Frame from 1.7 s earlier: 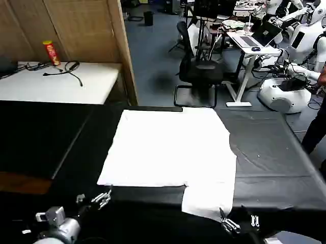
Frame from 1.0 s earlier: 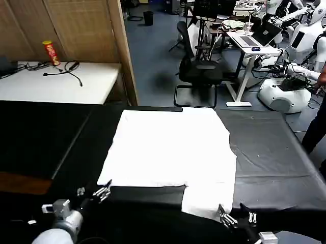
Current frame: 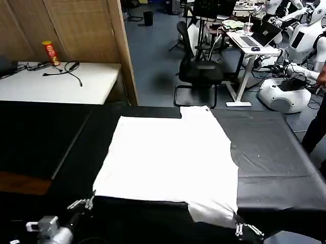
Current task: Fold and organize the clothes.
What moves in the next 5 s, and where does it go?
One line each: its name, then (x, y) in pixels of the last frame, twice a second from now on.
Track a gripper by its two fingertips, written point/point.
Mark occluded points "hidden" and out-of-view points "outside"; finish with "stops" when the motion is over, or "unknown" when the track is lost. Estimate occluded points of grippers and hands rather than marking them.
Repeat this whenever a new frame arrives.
white T-shirt with logo: (174, 163) (173, 151) (173, 144) (172, 144) (172, 143) (172, 144) (173, 148) (172, 160) (171, 164) stops
robot's left gripper: (97, 190)/(97, 190) (99, 163)/(99, 163) (105, 153)/(105, 153) (100, 147)/(116, 146) (99, 160)/(115, 159) (105, 162)/(107, 162) (101, 167)/(101, 167) (87, 187)/(106, 187) (81, 189)/(101, 190) (92, 141)/(109, 140) (105, 126)/(120, 125)
robot's right gripper: (235, 206)/(235, 206) (234, 165)/(234, 165) (227, 146)/(227, 146) (215, 152)/(231, 151) (219, 167)/(236, 164) (227, 172)/(228, 172) (236, 181)/(236, 181) (228, 197)/(247, 194) (228, 187)/(247, 183) (221, 135)/(238, 132) (210, 122)/(225, 120)

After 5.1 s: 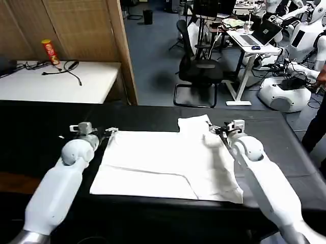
white T-shirt with logo: (171, 164) (171, 164) (171, 164) (168, 163) (167, 164) (167, 170) (167, 175) (166, 176) (166, 176) (166, 175) (166, 166)
robot's left gripper: (106, 126)/(120, 125) (111, 131)/(121, 130) (118, 132)/(119, 132) (115, 128)/(115, 128) (109, 135)/(109, 135) (106, 153)/(106, 153) (96, 164)/(113, 168) (97, 156)/(114, 158) (102, 154)/(114, 153) (108, 154)/(108, 154) (108, 145)/(113, 144)
robot's right gripper: (209, 122)/(223, 120) (207, 124)/(218, 123) (209, 127)/(209, 127) (212, 122)/(212, 122) (223, 128)/(223, 128) (225, 153)/(225, 153) (218, 173)/(234, 167) (224, 148)/(241, 146) (222, 147)/(237, 147) (226, 150)/(226, 150) (227, 140)/(227, 140)

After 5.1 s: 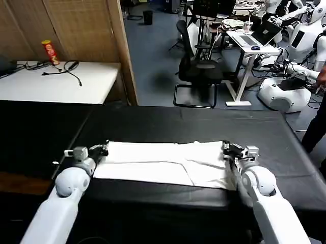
white T-shirt with logo: (166, 164) (166, 164) (166, 164) (170, 164) (145, 161) (127, 159) (145, 160) (150, 160) stops
robot's left gripper: (104, 142)/(119, 142) (98, 138)/(113, 138) (101, 154)/(115, 153) (111, 161)/(111, 161) (91, 154)/(91, 154) (73, 147)/(73, 147) (136, 147)/(136, 147) (168, 150)/(168, 150) (168, 151)/(184, 152) (139, 138)/(155, 140) (119, 142)/(135, 143)
robot's right gripper: (217, 138)/(232, 137) (220, 136)/(236, 134) (219, 136)/(236, 133) (220, 133)/(237, 131) (224, 132)/(241, 130) (222, 135)/(239, 133) (225, 137)/(242, 136) (224, 139)/(241, 137) (214, 142)/(231, 139) (182, 150)/(197, 143) (179, 150)/(193, 143)

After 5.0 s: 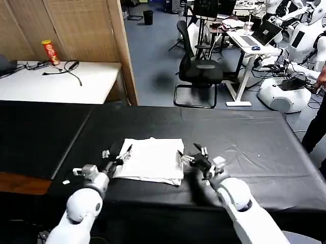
white T-shirt with logo: (151, 161) (151, 161) (134, 157) (103, 150) (86, 145) (121, 153) (131, 155) (134, 155) (144, 155) (154, 156) (154, 156)
robot's left gripper: (119, 142)/(135, 143) (122, 149)/(129, 148) (126, 152)/(126, 152) (88, 139)/(88, 139) (74, 119)/(74, 119) (136, 140)/(152, 143) (137, 133)/(154, 137) (116, 132)/(135, 136) (105, 136)/(124, 139) (104, 142)/(123, 144) (96, 157)/(115, 158)
robot's right gripper: (179, 150)/(193, 143) (192, 137)/(207, 133) (204, 126)/(221, 123) (223, 132)/(240, 130) (222, 135)/(239, 133) (218, 139)/(235, 137) (179, 154)/(194, 151) (160, 157)/(161, 156) (169, 155)/(183, 152) (191, 153)/(207, 149) (220, 165)/(241, 161)

